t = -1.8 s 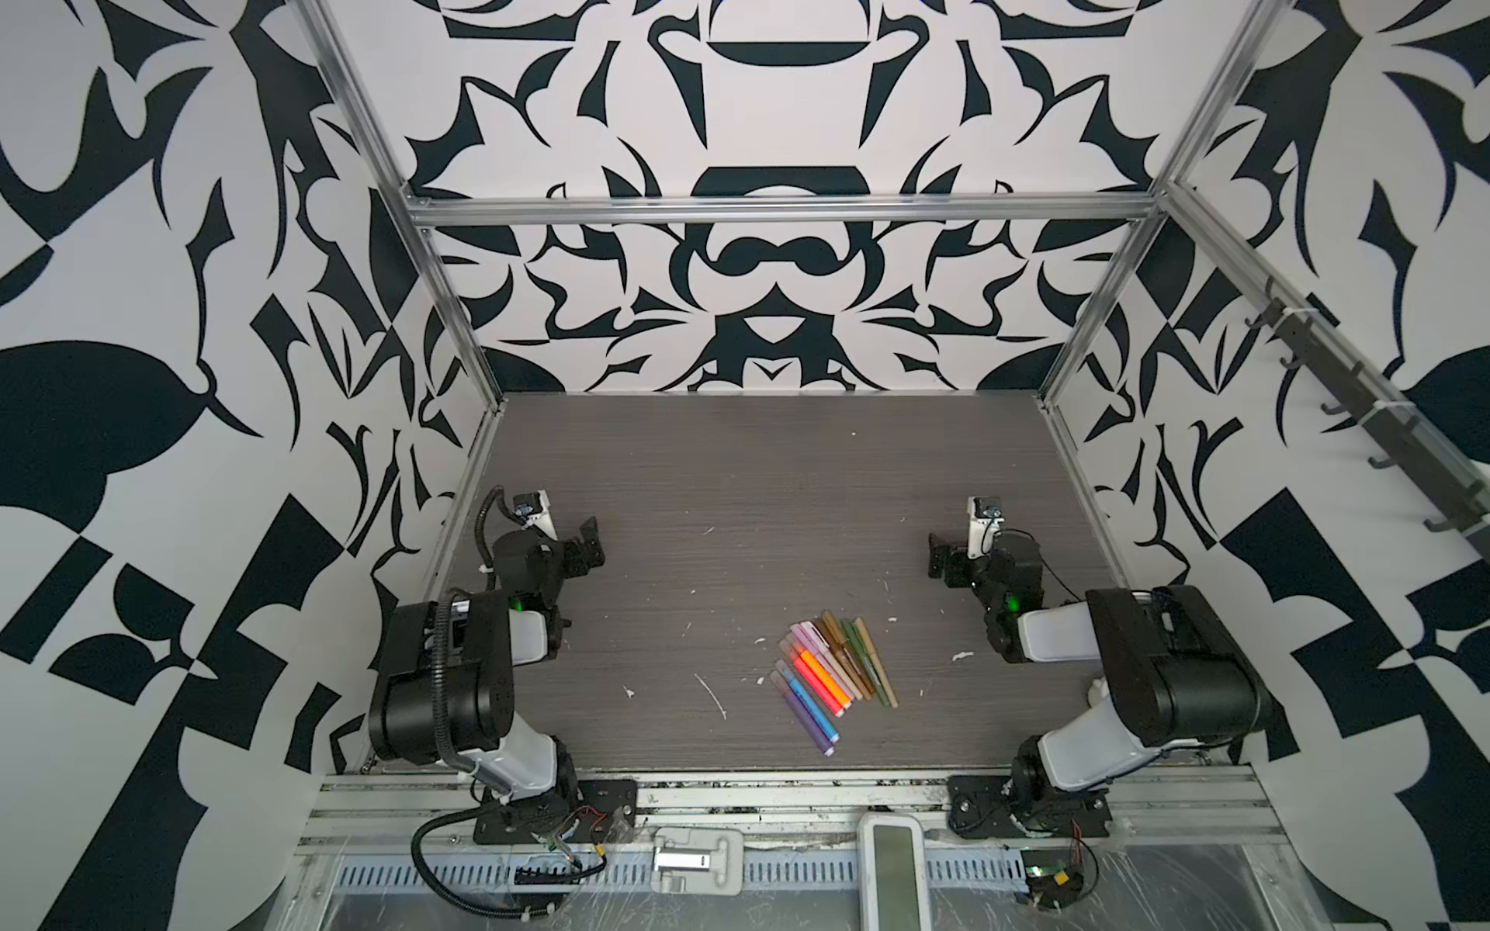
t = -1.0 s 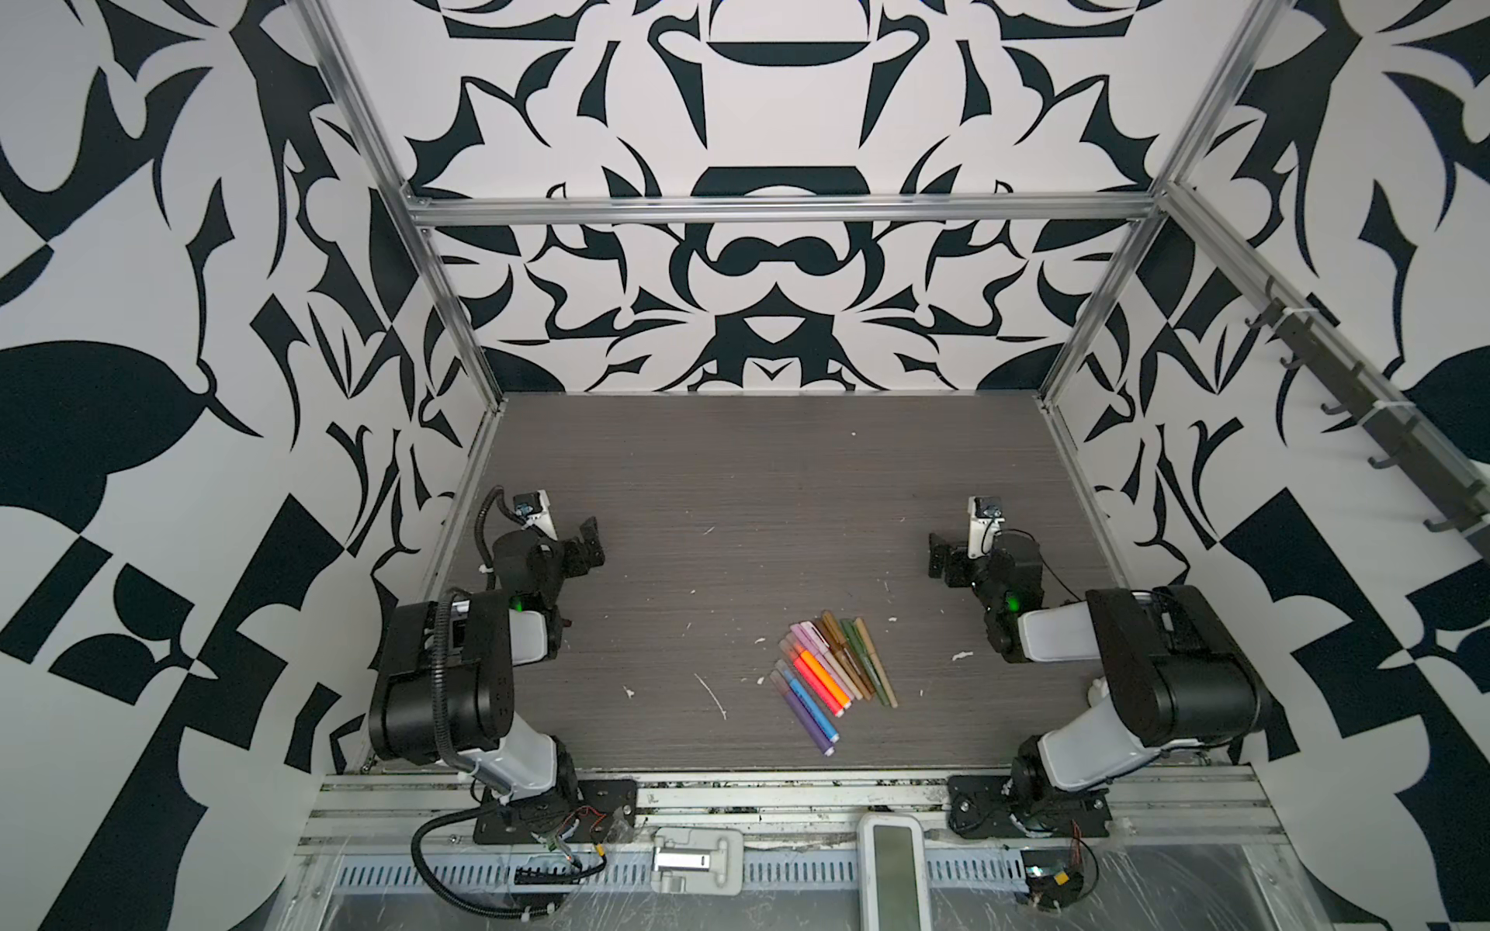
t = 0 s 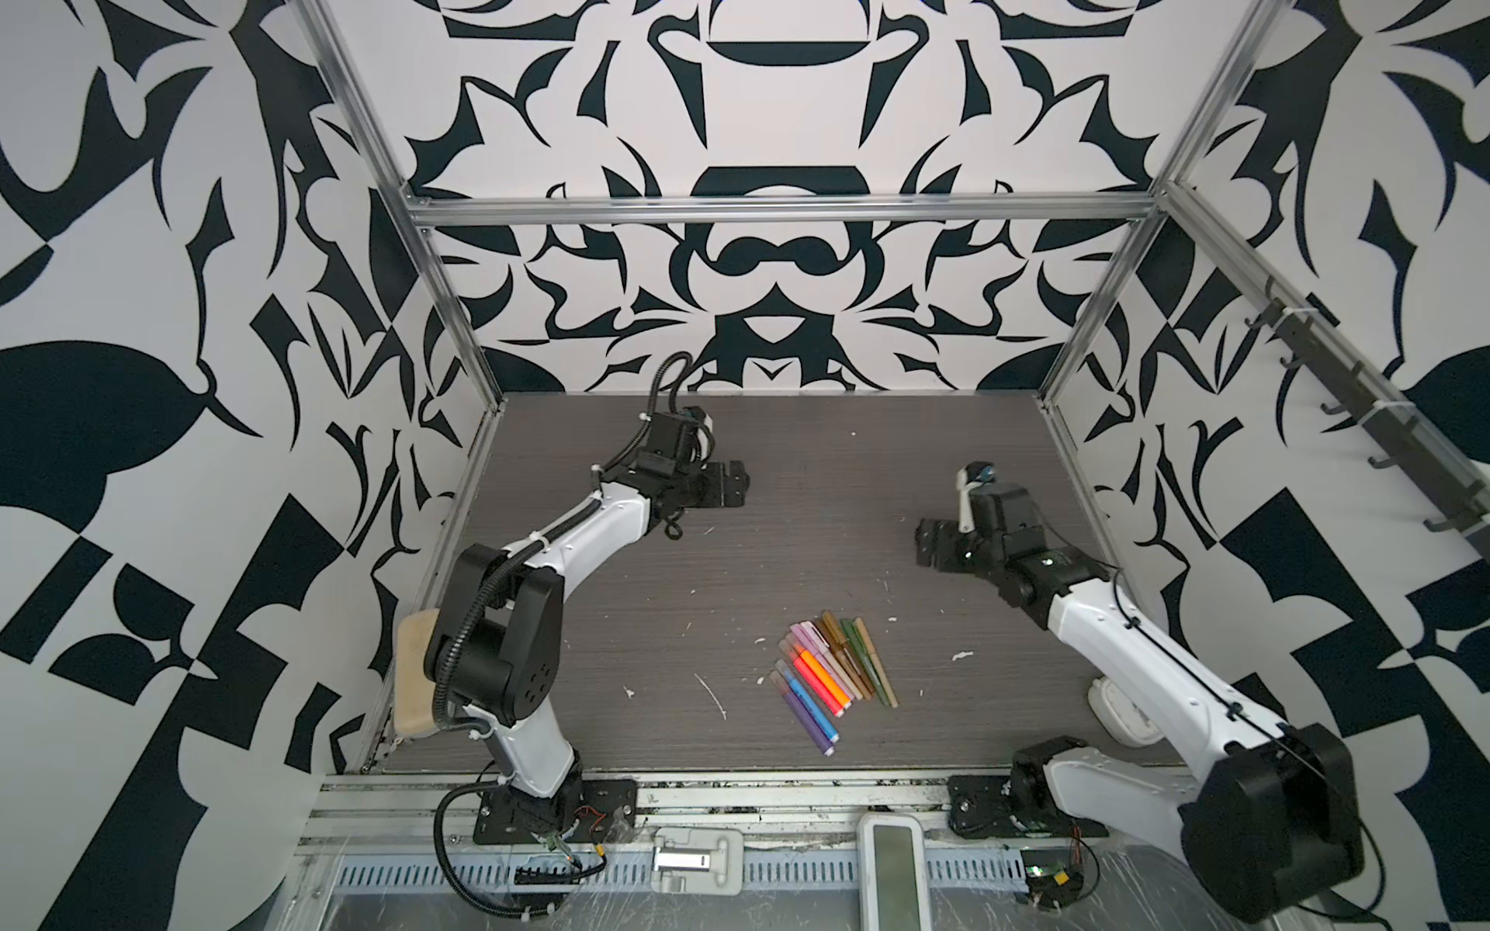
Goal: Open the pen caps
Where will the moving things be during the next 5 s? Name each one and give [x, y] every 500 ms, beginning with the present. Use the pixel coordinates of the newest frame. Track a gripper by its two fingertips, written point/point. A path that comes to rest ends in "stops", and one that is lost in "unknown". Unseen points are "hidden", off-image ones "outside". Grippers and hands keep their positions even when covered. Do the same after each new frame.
tan pen body: [880, 670] [880, 670] [880, 670] [880, 670] hidden hidden [806, 531] [798, 529] stops
tan pen cap: [864, 635] [864, 635] [864, 635] [864, 635] hidden hidden [797, 504] [789, 504] stops
robot's left gripper: [693, 481]/[744, 479] [697, 519]/[753, 517] [681, 527]/[738, 518] [668, 533]/[725, 518] [684, 508]/[740, 491] [768, 491]/[801, 474] [792, 500]/[809, 487] [788, 514]/[802, 504] [791, 502]/[796, 498] stops
robot's right gripper: [922, 530]/[978, 535] [882, 672]/[905, 665] [893, 691]/[910, 686] [888, 691]/[905, 688] [902, 683]/[906, 682] [848, 563]/[852, 563] [808, 551]/[810, 552] [802, 545]/[805, 546] [796, 542]/[802, 545] [788, 525]/[796, 530] [784, 525]/[790, 529]

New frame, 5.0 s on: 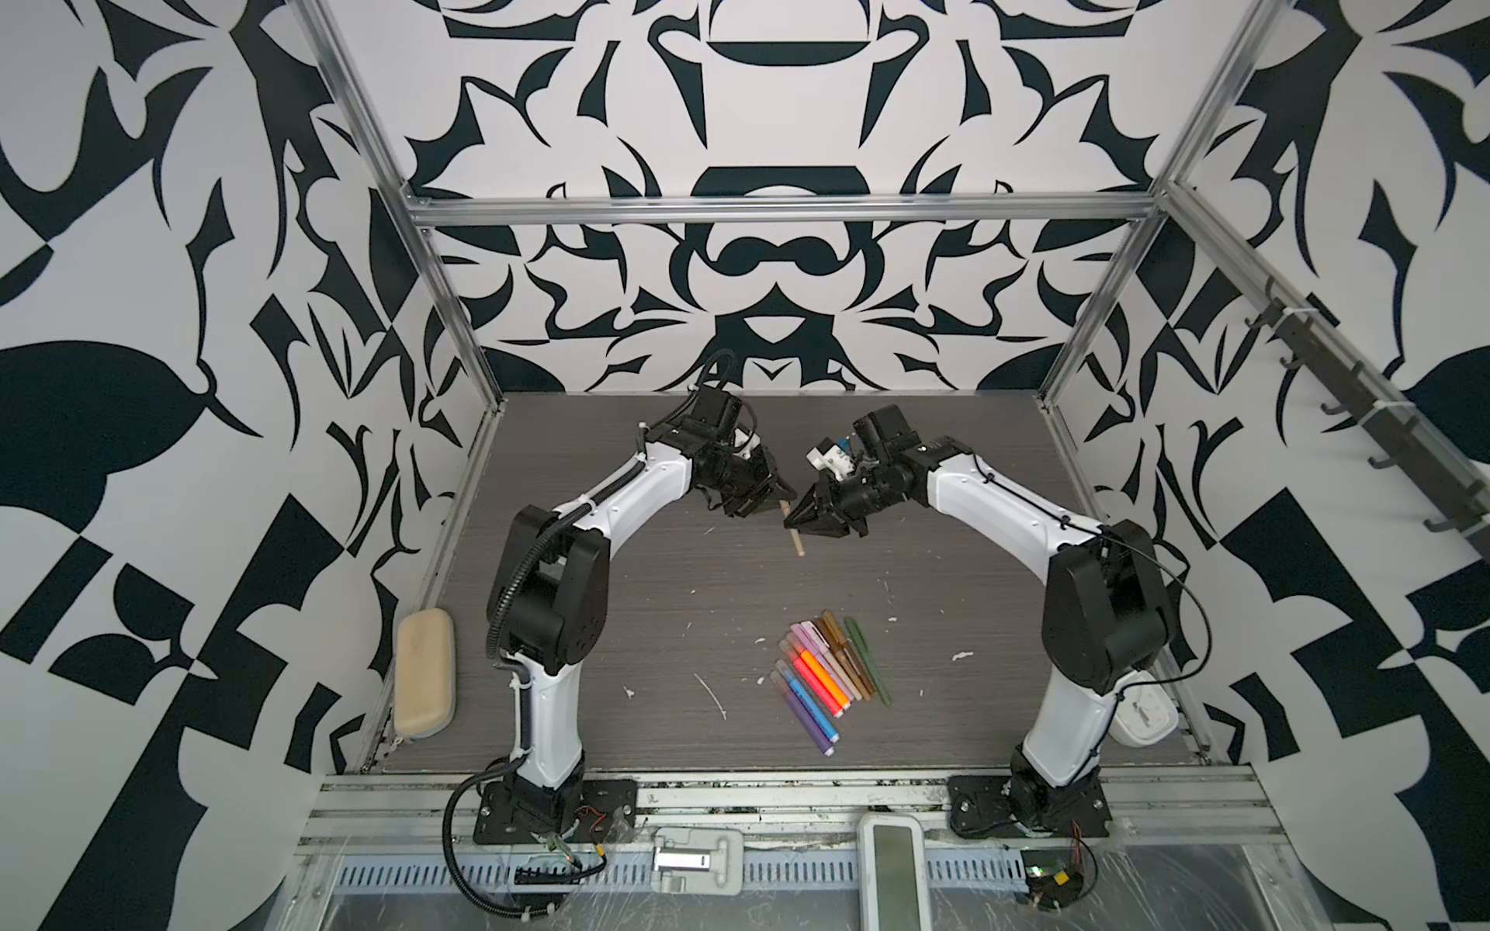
tan pen body: [794, 531] [805, 570] [843, 539] [873, 516] [875, 521] hidden hidden hidden [875, 524] [875, 524] hidden
tan pen cap: [782, 503] [757, 459] [737, 491] [722, 517] stops
green pen body: [873, 668] [873, 668] [873, 668] [873, 668] [873, 668] [873, 668] [873, 668] [873, 668] [873, 668] hidden [866, 554]
green pen cap: [854, 635] [854, 635] [854, 635] [854, 635] [854, 635] [854, 635] [854, 635] [854, 635] [854, 635] [854, 635] [854, 546]
robot's left gripper: [790, 500]/[795, 496] [769, 464]/[773, 459] [720, 483]/[725, 480] [723, 533]/[729, 531] [719, 529]/[731, 526] [720, 529]/[733, 526] [714, 516]/[729, 511] [720, 521]/[736, 515] [734, 519]/[750, 514] [738, 511]/[753, 506] [746, 498]/[765, 491]
robot's right gripper: [784, 526]/[790, 529] [800, 564]/[802, 566] [843, 541]/[847, 542] [870, 522]/[875, 522] [871, 527]/[876, 527] [866, 529]/[881, 529] [871, 532]/[887, 532] [863, 644]/[874, 641] [880, 699]/[888, 697] [879, 699]/[890, 696] [879, 619]/[884, 619]

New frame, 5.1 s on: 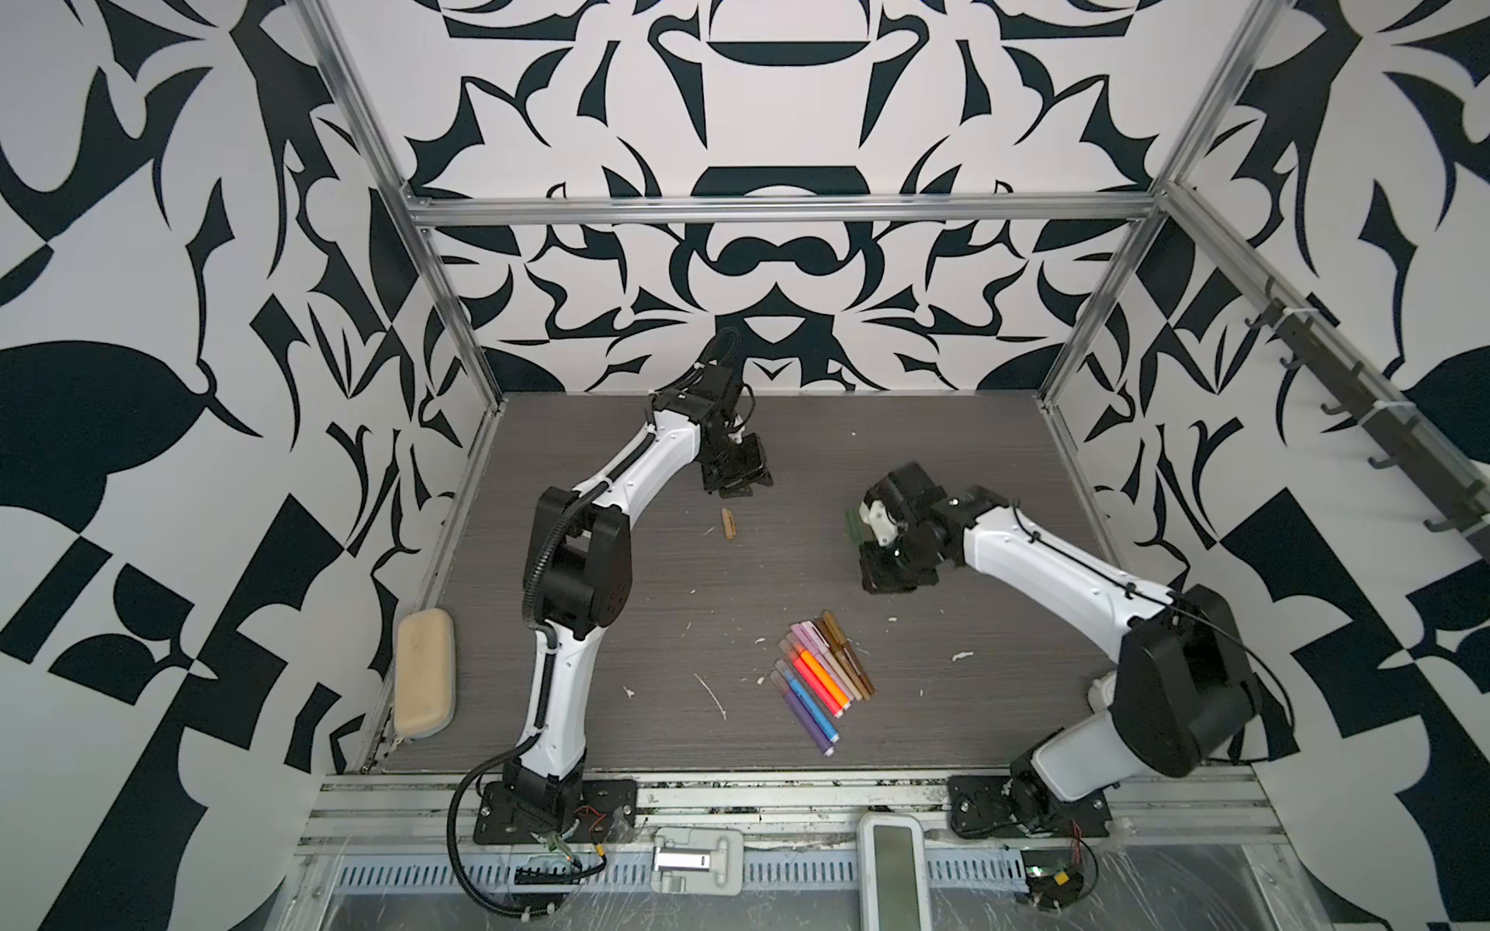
green pen body: [866, 554] [812, 521] [809, 515] [808, 512] [808, 512] [840, 578] [903, 534] stops
green pen cap: [854, 524] [801, 493] [796, 489] [794, 486] [794, 486] [705, 430] [702, 511] [698, 516] stops
robot's left gripper: [753, 492]/[772, 484] [789, 486]/[806, 474] [805, 485]/[809, 482] [805, 485]/[809, 482] [802, 481]/[807, 478] [704, 425]/[707, 422] [701, 511]/[705, 509] [697, 521]/[701, 518] stops
robot's right gripper: [867, 588]/[872, 588] [817, 545]/[820, 545] [808, 536]/[815, 538] [800, 517]/[810, 520] [797, 523]/[800, 524] [828, 592]/[831, 593] [903, 538]/[906, 539] [897, 530]/[900, 531] [884, 532]/[898, 536] [872, 527]/[894, 535] [867, 518]/[899, 531]

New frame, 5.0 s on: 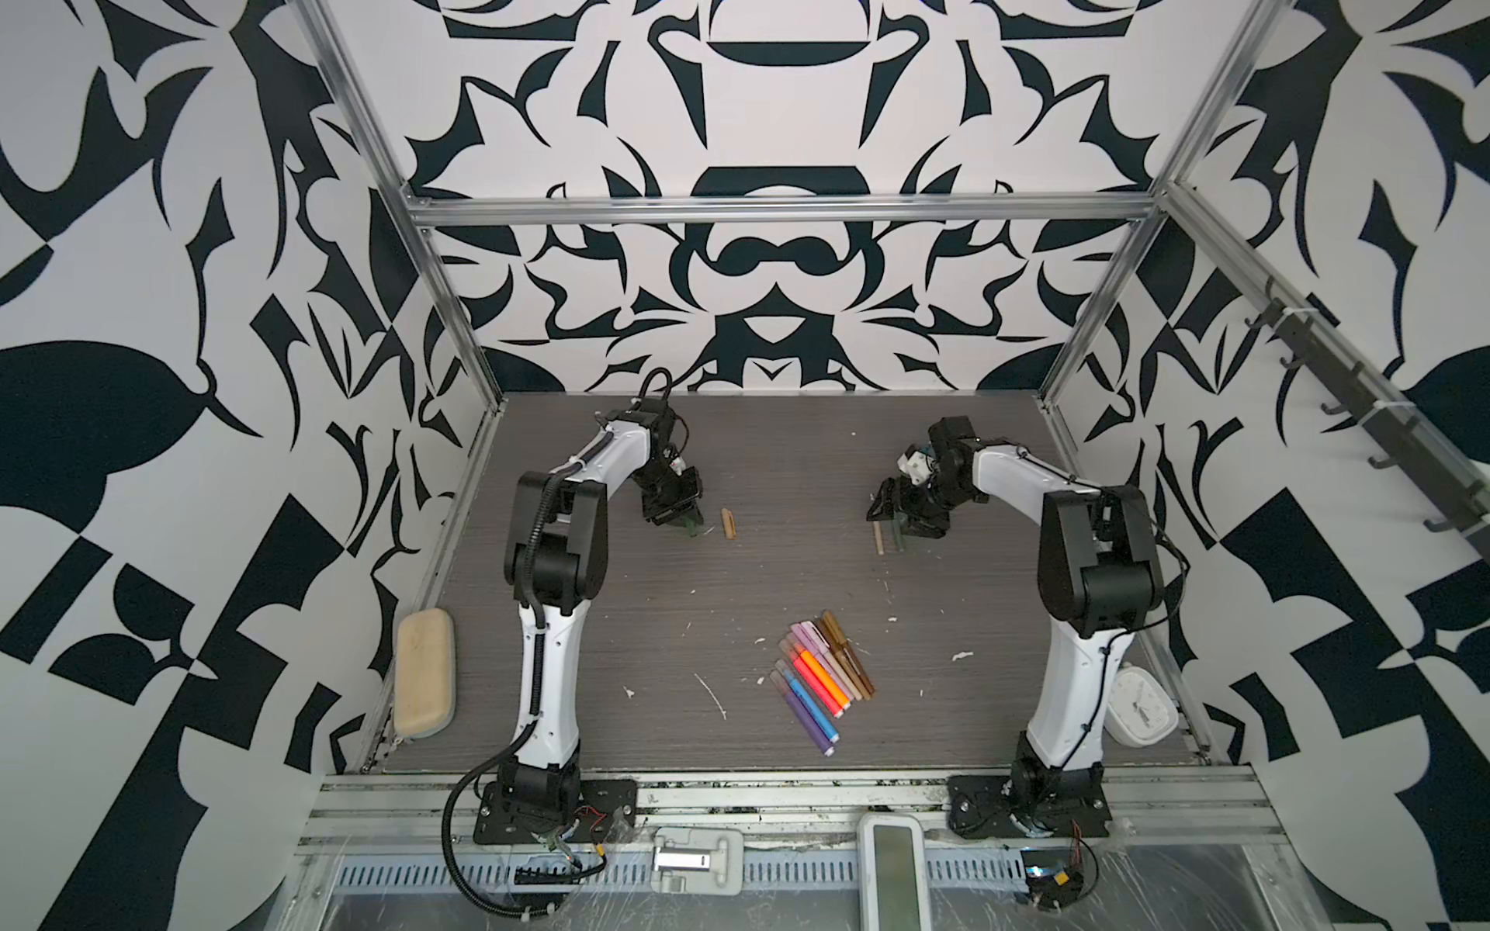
robot's right gripper: [867, 518]/[899, 531] [871, 502]/[901, 515] [875, 512]/[904, 526] [875, 517]/[904, 530] [876, 521]/[905, 535] [876, 521]/[906, 535] [876, 522]/[905, 536] [877, 525]/[906, 538] [876, 525]/[905, 538] [875, 522]/[904, 534] [822, 499]/[853, 503]

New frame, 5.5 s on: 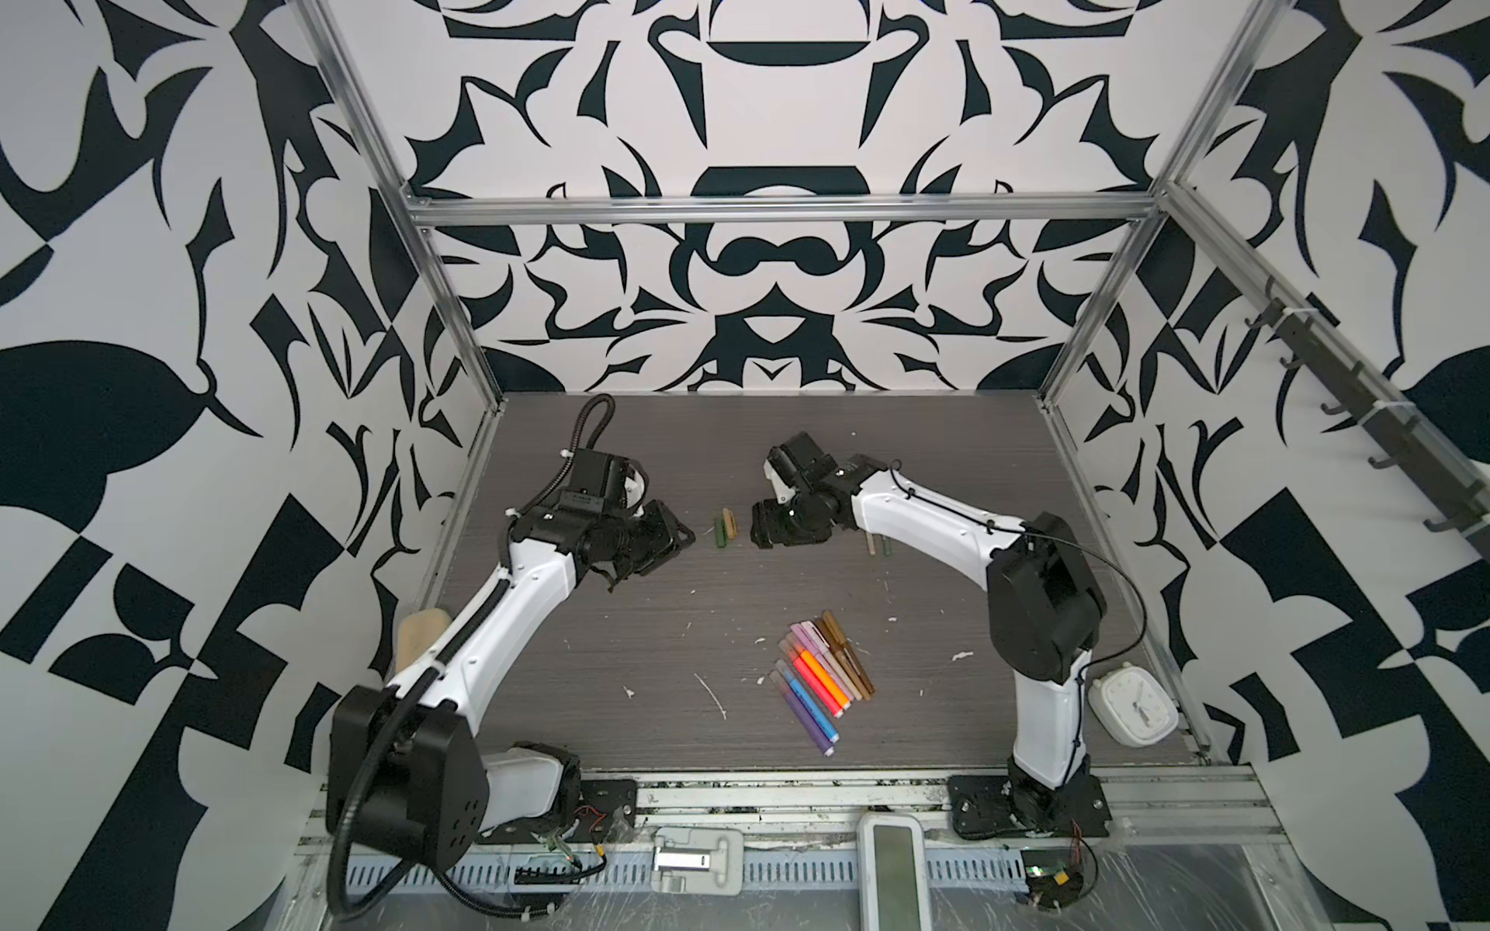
robot's left gripper: [679, 548]/[694, 537] [688, 584]/[701, 573] [692, 593]/[704, 581] [690, 591]/[702, 578] [692, 586]/[704, 572] [673, 577]/[688, 560] [667, 581]/[678, 560] [653, 596]/[665, 572] [659, 575]/[675, 555] [653, 558]/[670, 540] [673, 561]/[688, 541]
robot's right gripper: [752, 537]/[785, 533] [798, 664]/[835, 658] [848, 664]/[867, 664] [858, 668]/[875, 667] [862, 675]/[875, 674] [869, 675]/[883, 674] [898, 673]/[901, 673] [902, 654]/[904, 653] [869, 645]/[892, 642] [879, 654]/[901, 650] [859, 650]/[880, 649]

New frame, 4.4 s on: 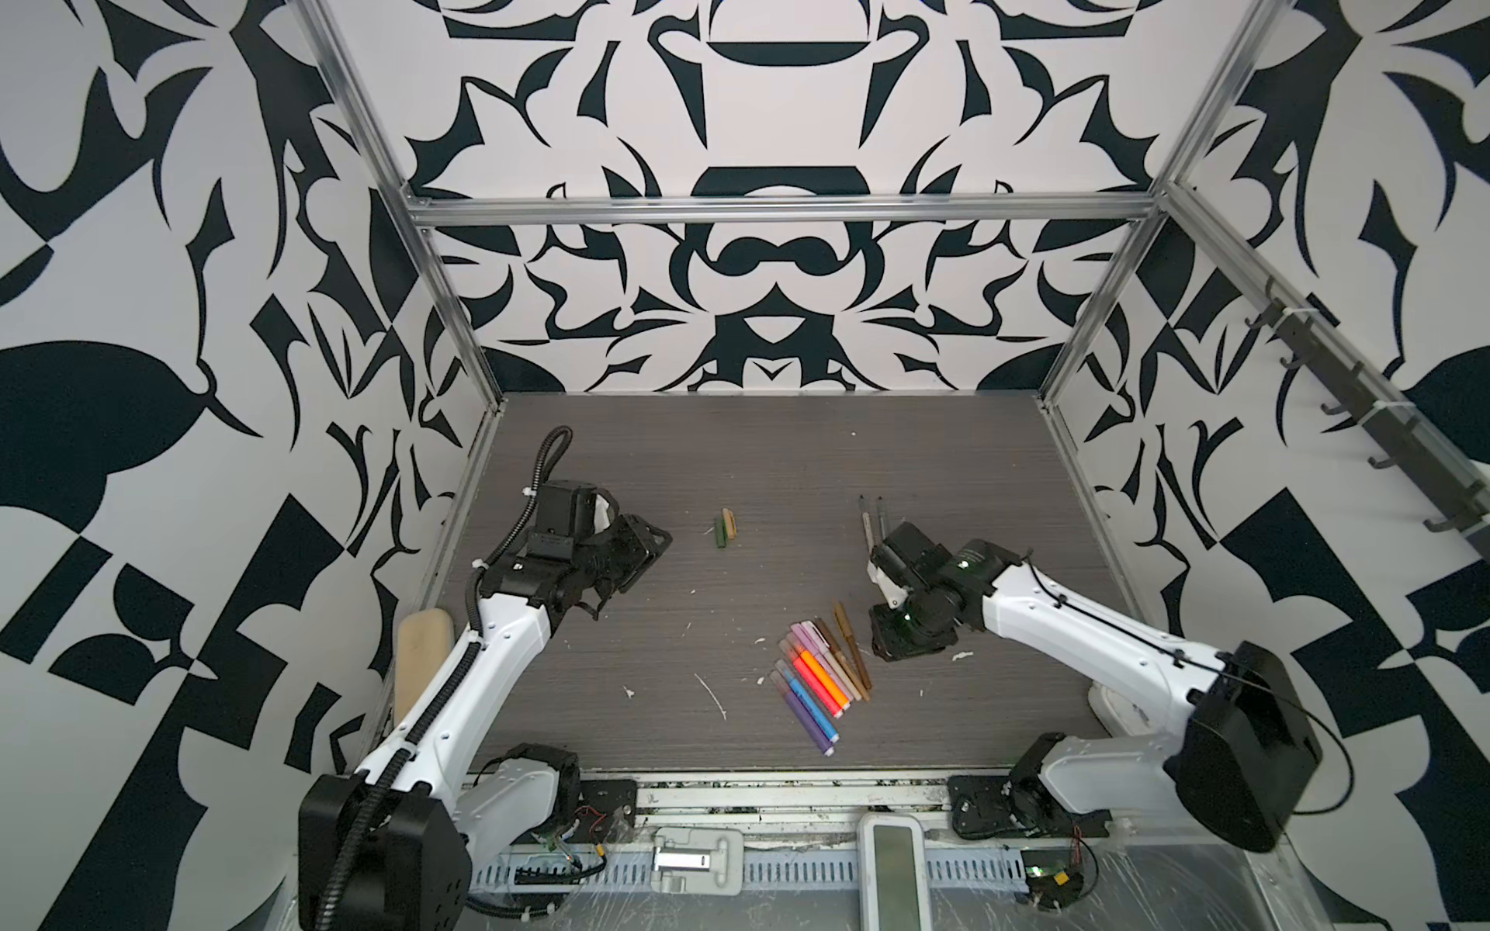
brown pen: [854, 645] [854, 645] [854, 645] [851, 648] [853, 647] [857, 644] [840, 599] [788, 533] [743, 533] [734, 535] [729, 535]
robot's left gripper: [654, 556]/[671, 538] [666, 566]/[681, 546] [684, 558]/[698, 538] [704, 588]/[719, 567] [705, 587]/[720, 566] [717, 560]/[732, 540] [709, 540]/[724, 518] [725, 522]/[739, 497] [722, 510]/[737, 488] [722, 511]/[729, 504] [725, 508]/[729, 504]
robot's right gripper: [874, 650]/[896, 646] [867, 651]/[889, 650] [856, 659]/[873, 657] [864, 677]/[880, 676] [855, 674]/[871, 673] [860, 672]/[877, 671] [868, 640]/[871, 639] [780, 549]/[783, 548] [749, 561]/[752, 561] [739, 555]/[742, 554] [718, 546]/[736, 545]

